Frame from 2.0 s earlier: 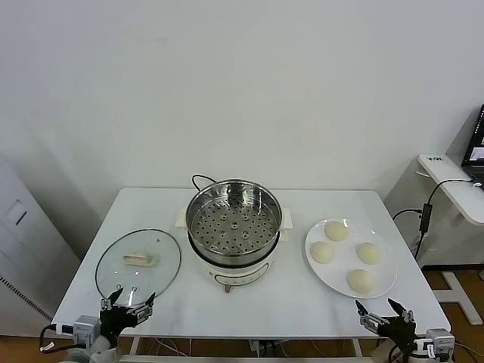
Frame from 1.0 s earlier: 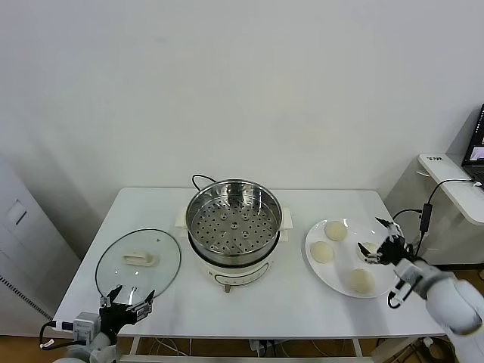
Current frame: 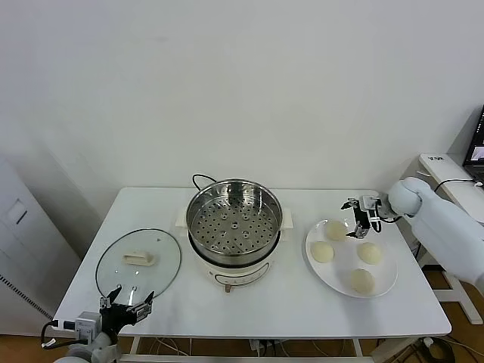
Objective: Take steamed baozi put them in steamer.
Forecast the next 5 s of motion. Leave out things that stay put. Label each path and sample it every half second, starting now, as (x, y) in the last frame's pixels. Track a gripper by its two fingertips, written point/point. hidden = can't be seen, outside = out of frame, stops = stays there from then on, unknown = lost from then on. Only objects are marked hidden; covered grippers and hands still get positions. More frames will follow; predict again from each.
white baozi: (336, 231) (336, 231) (335, 231) (315, 214) (290, 193) (265, 172) (253, 187) (240, 203) stops
robot's right gripper: (342, 210)/(346, 235) (337, 215)/(343, 238) (334, 225)/(338, 238) (332, 209)/(336, 221) (300, 168)/(308, 180) (252, 172)/(265, 180) (234, 193)/(249, 197) (230, 205)/(245, 208) (227, 202)/(252, 208) (249, 184)/(276, 194) (298, 186)/(320, 206)

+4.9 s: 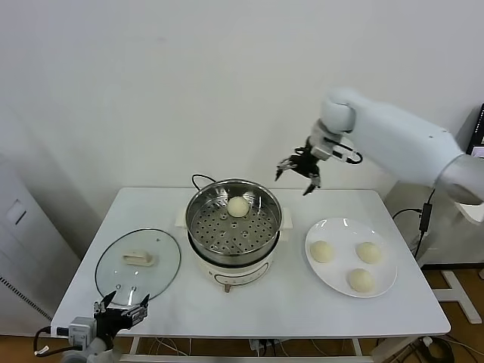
white baozi: (322, 252) (322, 252) (322, 252) (321, 248) (318, 231) (314, 214) (302, 199) (255, 195) (225, 207) (215, 217) (214, 220)
robot's right gripper: (289, 184)/(313, 201) (321, 205)/(337, 229) (322, 231)/(335, 255) (319, 242)/(329, 264) (320, 246)/(325, 260) (323, 215)/(328, 230) (292, 190)/(295, 206) (249, 189)/(249, 205) (223, 205)/(221, 220) (216, 213)/(213, 228) (215, 209)/(210, 232)

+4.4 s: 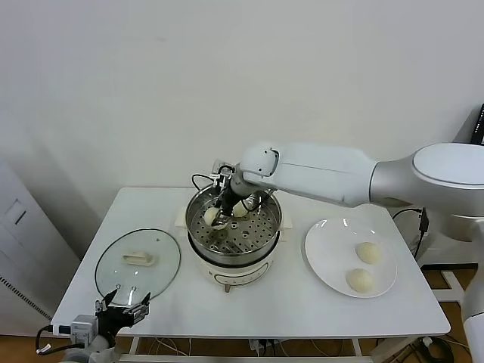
white baozi: (361, 281) (361, 281) (361, 281) (361, 281) (361, 281) (361, 281) (360, 280) (354, 261) (324, 207) (263, 194) (241, 220)
robot's right gripper: (217, 212)/(214, 227) (214, 211)/(210, 232) (243, 193)/(240, 218) (323, 205)/(326, 230) (354, 242)/(363, 269) (360, 264)/(371, 290) (359, 270)/(367, 291) (355, 261)/(361, 277) (315, 193)/(323, 209) (249, 186)/(264, 200) (230, 223)/(249, 228)

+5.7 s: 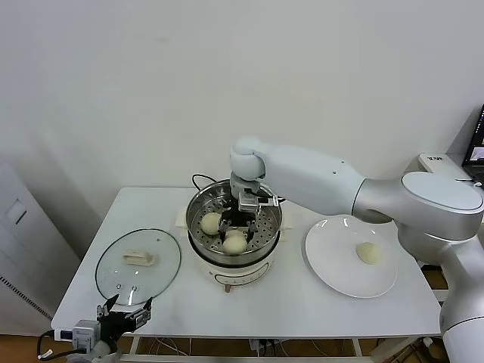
white baozi: (368, 253) (368, 253) (368, 253) (368, 253) (368, 253) (368, 253) (368, 252) (355, 237) (337, 213) (294, 198) (270, 203)
robot's right gripper: (224, 246)/(248, 247) (227, 227)/(256, 231) (289, 184)/(311, 204) (349, 202)/(365, 226) (362, 225)/(377, 249) (365, 236)/(378, 259) (365, 243)/(373, 260) (363, 241)/(368, 253) (333, 206)/(338, 219) (293, 191)/(295, 204) (269, 198)/(269, 211)

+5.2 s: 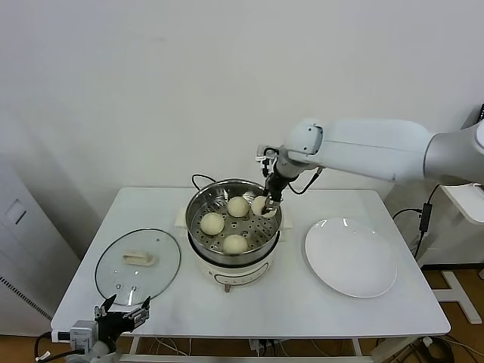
white baozi: (263, 206) (259, 218) (257, 224) stops
robot's left gripper: (115, 300)/(147, 301) (115, 299)/(147, 300) (114, 299)/(147, 300) (111, 296)/(144, 296) (107, 291)/(140, 290) (100, 281)/(133, 285) (92, 266)/(119, 282) (111, 263)/(122, 282) (121, 258)/(125, 274) (127, 247)/(130, 262) (133, 238)/(137, 253)
robot's right gripper: (266, 202)/(265, 215) (261, 216)/(260, 229) (261, 209)/(258, 233) (265, 177)/(258, 200) (290, 140)/(272, 155) (348, 157)/(323, 164) (383, 203)/(356, 205) (386, 227)/(359, 227) (381, 237)/(355, 237) (379, 240)/(353, 240) (380, 241)/(354, 242)

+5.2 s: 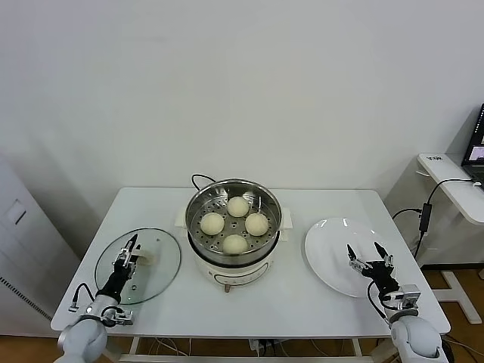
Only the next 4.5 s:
glass lid with cream handle: (138, 266) (126, 254) (114, 242) (136, 226) (161, 212) (195, 209) (214, 208) (222, 210) (228, 212) (233, 215)
robot's left gripper: (135, 237)/(138, 249) (128, 240)/(129, 243) (111, 223)/(112, 224) (119, 194)/(120, 195) (153, 188)/(154, 190) (188, 183)/(188, 185) (212, 186)/(213, 187) (218, 183)/(218, 185) (223, 185)/(223, 187) (230, 187)/(230, 189)
robot's right gripper: (379, 242)/(352, 243) (377, 240)/(351, 241) (375, 236)/(348, 237) (378, 233)/(351, 234) (383, 233)/(356, 234) (383, 240)/(356, 240) (382, 244)/(356, 244) (381, 247)/(355, 247) (383, 250)/(356, 250) (384, 252)/(357, 252)

